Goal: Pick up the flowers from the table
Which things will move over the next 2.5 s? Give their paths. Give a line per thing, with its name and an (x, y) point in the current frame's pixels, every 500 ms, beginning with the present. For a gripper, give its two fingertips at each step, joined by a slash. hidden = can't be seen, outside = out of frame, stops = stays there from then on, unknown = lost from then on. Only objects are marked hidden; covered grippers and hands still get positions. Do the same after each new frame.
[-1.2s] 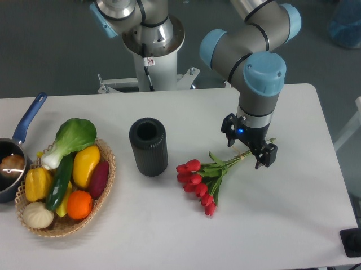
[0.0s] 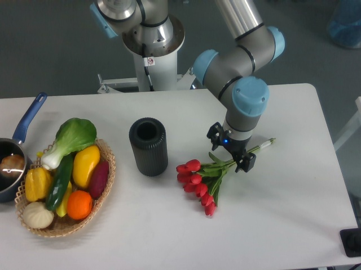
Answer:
bunch of red tulips: (211, 174) (213, 175) (215, 176) (218, 178) (236, 176) (250, 173)
robot gripper: (214, 150)/(237, 172) (218, 156)/(235, 172) (222, 161)/(233, 171) (226, 167)/(231, 171) (243, 163)/(248, 168) (256, 159)/(261, 164)

